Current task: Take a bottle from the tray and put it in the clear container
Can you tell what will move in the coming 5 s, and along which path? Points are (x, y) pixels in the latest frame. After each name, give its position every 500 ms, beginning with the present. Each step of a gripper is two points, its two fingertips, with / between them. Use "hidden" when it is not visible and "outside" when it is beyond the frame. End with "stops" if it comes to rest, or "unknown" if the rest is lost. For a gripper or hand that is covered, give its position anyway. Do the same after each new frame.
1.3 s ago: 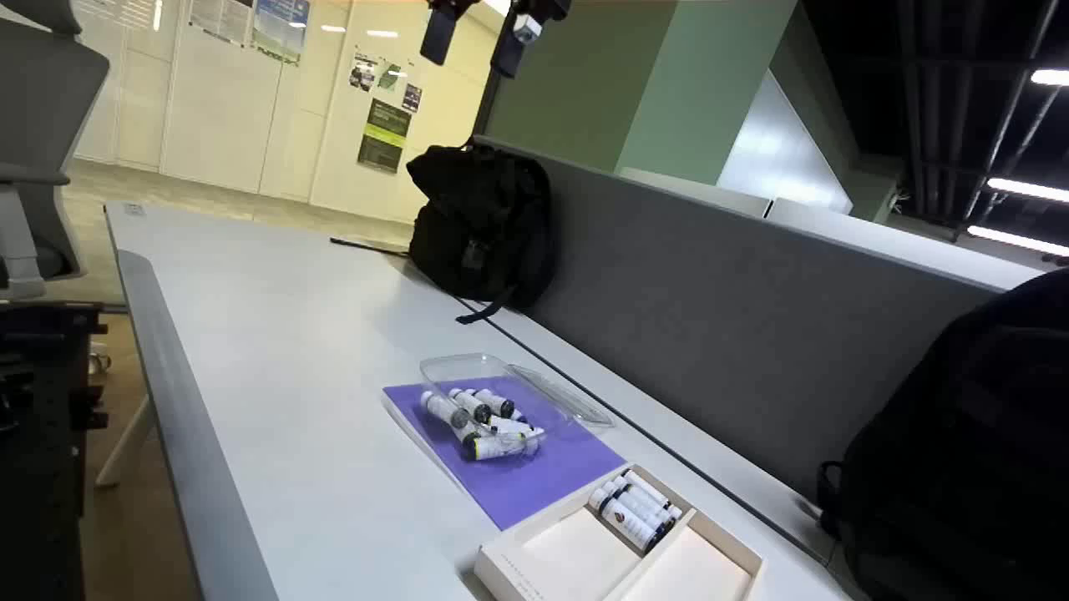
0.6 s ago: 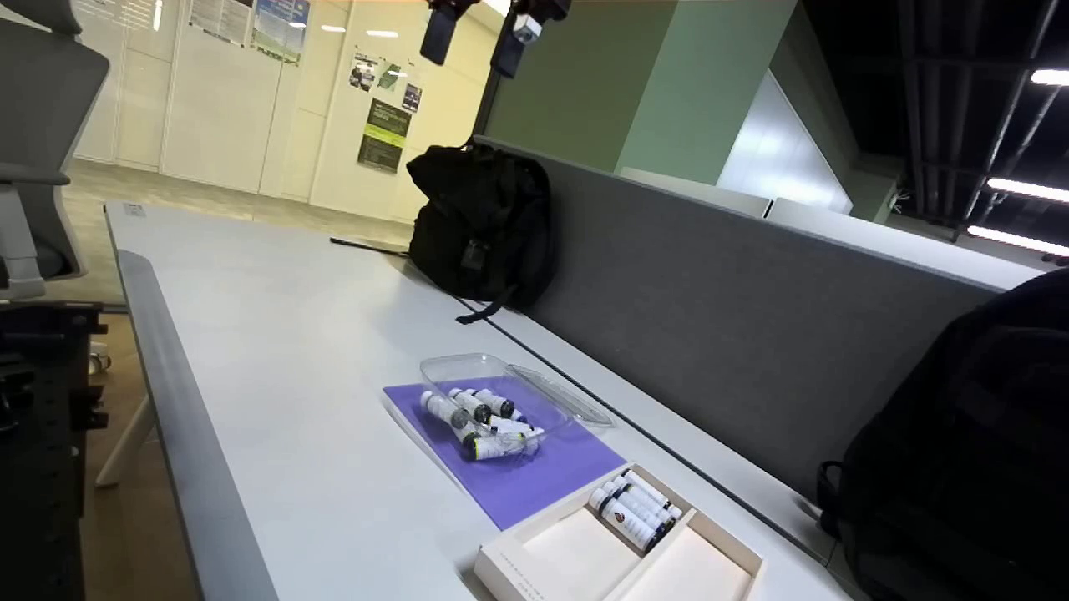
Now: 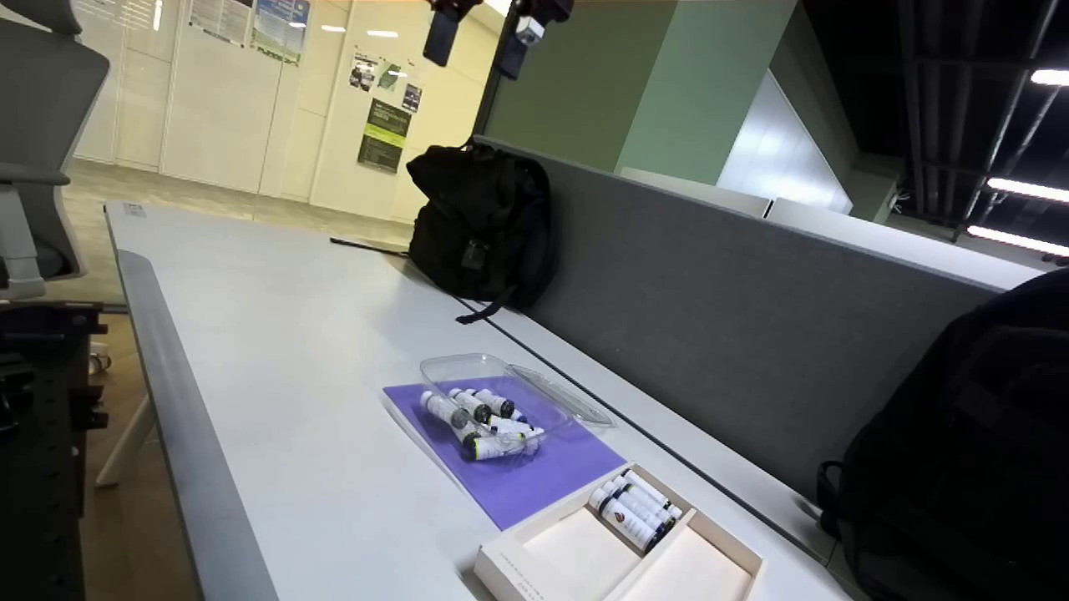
gripper: (505, 73)/(438, 61) (549, 179)/(484, 155) (556, 292)/(489, 259) (567, 300)/(498, 269) (610, 346)/(533, 325) (678, 402)/(597, 377) (685, 403)/(606, 378) (685, 403)/(606, 378) (721, 414)/(651, 405) (724, 446)/(683, 464) (684, 461)/(650, 482)

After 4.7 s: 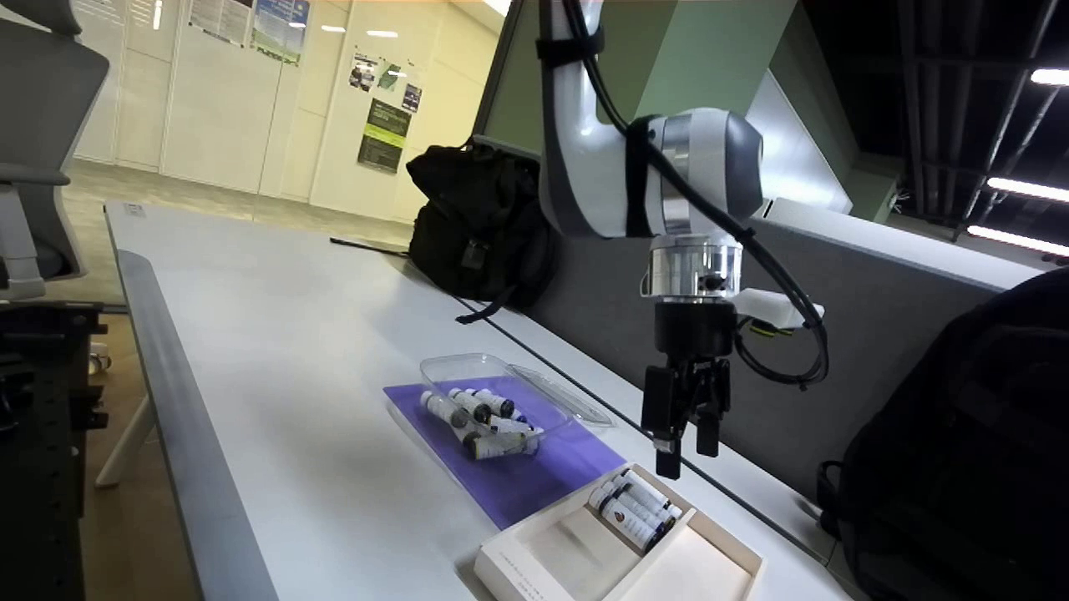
white bottle with black cap: (623, 521) (623, 521) (623, 521) (623, 521) (623, 521) (621, 523) (618, 526) (613, 512) (614, 459) (589, 405) (547, 386)
gripper: (706, 454)/(671, 475) (684, 462)/(649, 483) (669, 465)/(633, 488) (630, 482)/(591, 505) (621, 500)/(577, 521) (614, 516)/(567, 538) (613, 519)/(588, 531) (613, 519)/(600, 526) (643, 457)/(631, 464) (580, 400)/(570, 406) (531, 367)/(523, 371)

